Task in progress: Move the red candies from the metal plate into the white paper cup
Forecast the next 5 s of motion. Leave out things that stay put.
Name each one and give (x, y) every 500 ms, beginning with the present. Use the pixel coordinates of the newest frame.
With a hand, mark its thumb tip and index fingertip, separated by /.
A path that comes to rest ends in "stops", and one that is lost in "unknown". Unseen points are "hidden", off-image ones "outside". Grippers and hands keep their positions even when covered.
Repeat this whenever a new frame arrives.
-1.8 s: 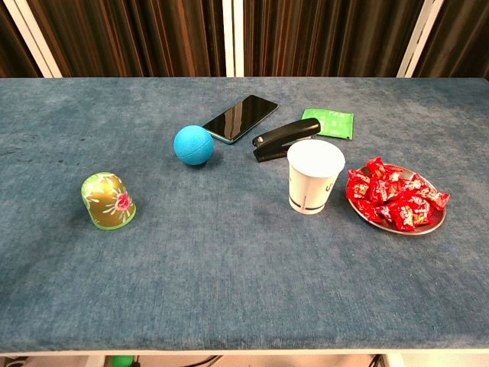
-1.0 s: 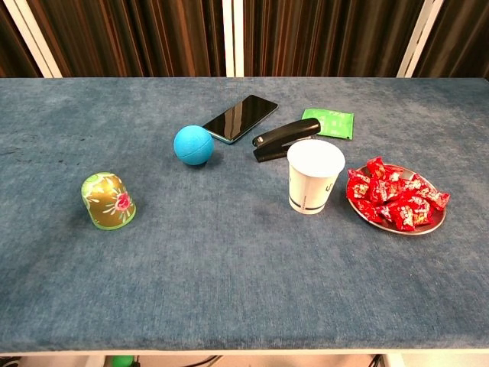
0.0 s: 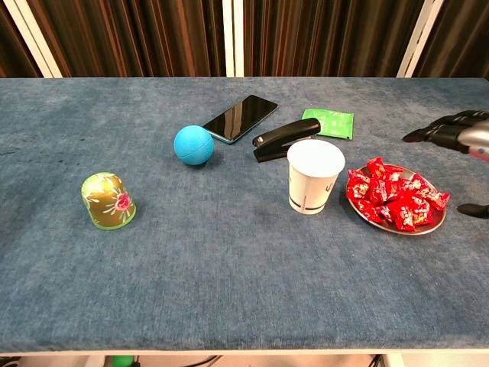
red wrapped candy: (384, 190) (384, 190) (394, 190) (410, 193) (412, 190) (413, 178) (404, 131) (356, 129) (331, 138) (324, 142) (322, 143)
red wrapped candy: (391, 175) (391, 175) (402, 183) (415, 187) (420, 181) (425, 167) (421, 120) (372, 117) (346, 125) (339, 137) (336, 144)
red wrapped candy: (420, 210) (420, 210) (418, 207) (432, 209) (444, 218) (457, 228) (468, 240) stops
red wrapped candy: (407, 201) (407, 201) (408, 203) (416, 207) stops
red wrapped candy: (378, 193) (378, 193) (384, 195) (388, 200) (386, 200) (383, 202) stops
right silver and black robot hand: (458, 209)/(404, 139) (423, 226)/(380, 177) (413, 223)/(380, 182) (419, 226)/(387, 185) (413, 210)/(395, 184) (408, 187)/(402, 174) (400, 141)/(395, 128) (353, 138)/(348, 127) (329, 147)/(322, 136) (323, 152)/(314, 141) (327, 147)/(313, 136)

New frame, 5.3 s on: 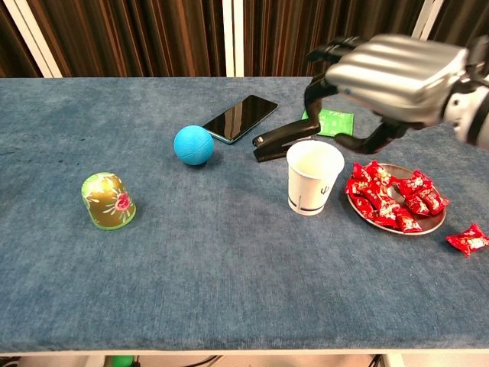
red wrapped candy: (468, 240) (468, 240) (468, 240) (468, 240) (468, 240) (471, 239) (434, 189) (337, 135) hidden hidden hidden
right silver and black robot hand: (335, 138)/(316, 126) (468, 182)/(430, 148) (487, 242)/(460, 213) (483, 252)/(457, 226) (474, 253)/(455, 232) (473, 250)/(460, 234) (434, 201)/(420, 183) (337, 145)/(325, 128) (327, 153)/(302, 130) (367, 158)/(330, 126) (426, 180)/(393, 152)

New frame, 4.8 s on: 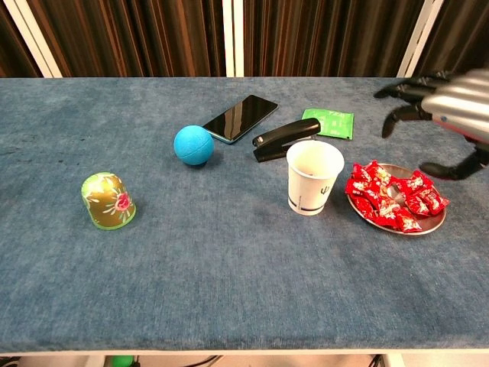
red wrapped candy: (417, 205) (417, 205) (417, 205) (417, 206) (420, 208) (418, 202) (397, 148) (330, 128) (319, 170) (311, 175) (311, 175)
right silver and black robot hand: (420, 167)/(385, 137) (435, 200)/(405, 176) (430, 210)/(403, 189) (427, 214)/(402, 194) (426, 216)/(409, 199) (423, 210)/(410, 194) (401, 157)/(389, 140) (335, 138)/(322, 122) (328, 151)/(291, 118) (384, 146)/(345, 110) (427, 191)/(389, 158)

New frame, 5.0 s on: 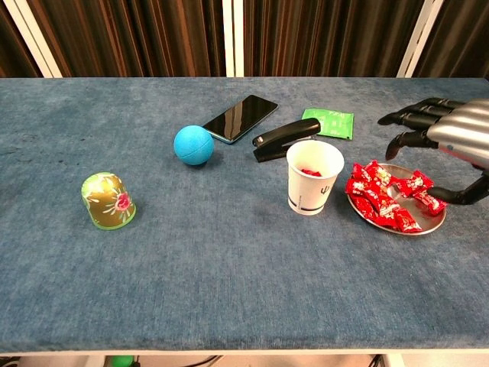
red wrapped candy: (383, 203) (383, 203) (384, 204) (386, 205) (393, 211) (394, 215) (392, 218) (391, 216) (401, 194) (396, 142) (346, 144)
red wrapped candy: (359, 187) (359, 187) (364, 191) (370, 194) (384, 197) (395, 197) (399, 194) stops
right silver and black robot hand: (427, 191)/(389, 158) (404, 209)/(368, 179) (397, 214)/(367, 187) (397, 213)/(371, 189) (404, 218)/(378, 195) (406, 213)/(385, 198) (401, 209)/(393, 201) (401, 208)/(396, 199) (414, 186)/(409, 177) (409, 135)/(406, 125) (358, 135)/(356, 126)

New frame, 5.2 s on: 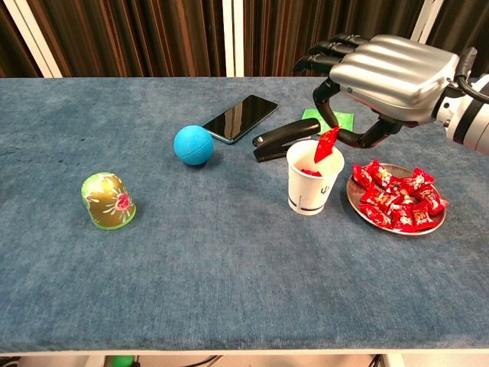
red wrapped candy: (326, 144) (323, 171) stops
red wrapped candy: (416, 182) (416, 182) (416, 182) (416, 182) (416, 182) (415, 183) (414, 186) (412, 183) (409, 177) (378, 134) (330, 147)
red wrapped candy: (399, 192) (399, 192) (399, 192) (399, 192) (400, 194) (399, 191) (399, 189) (399, 186) (399, 182) (405, 183) (405, 183)
right silver and black robot hand: (338, 135)/(335, 126) (338, 139)/(301, 107) (419, 147)/(391, 122) (426, 187)/(401, 167) (417, 200)/(395, 183) (412, 203)/(388, 187) (411, 205)/(387, 189) (412, 198)/(394, 184) (411, 186)/(400, 174) (381, 141)/(371, 128) (332, 155)/(323, 143)

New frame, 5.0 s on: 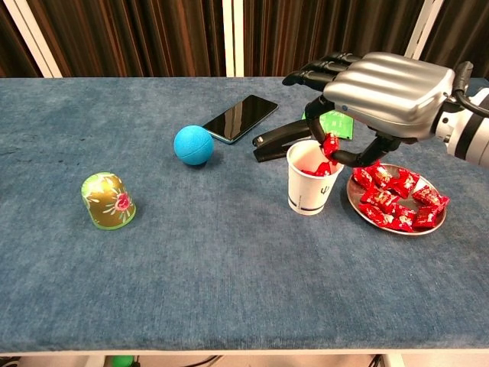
red wrapped candy: (330, 147) (302, 162) stops
red wrapped candy: (405, 183) (405, 183) (405, 183) (405, 183) (405, 183) (405, 183) (408, 184) (408, 173) (384, 135) (352, 130) (324, 154)
right silver and black robot hand: (332, 155)/(323, 143) (351, 141)/(309, 103) (400, 149)/(366, 119) (424, 175)/(397, 155) (419, 185)/(395, 168) (415, 187)/(394, 171) (413, 190)/(402, 177) (411, 178)/(408, 167) (388, 141)/(387, 130) (359, 132)/(349, 116) (336, 147)/(308, 126)

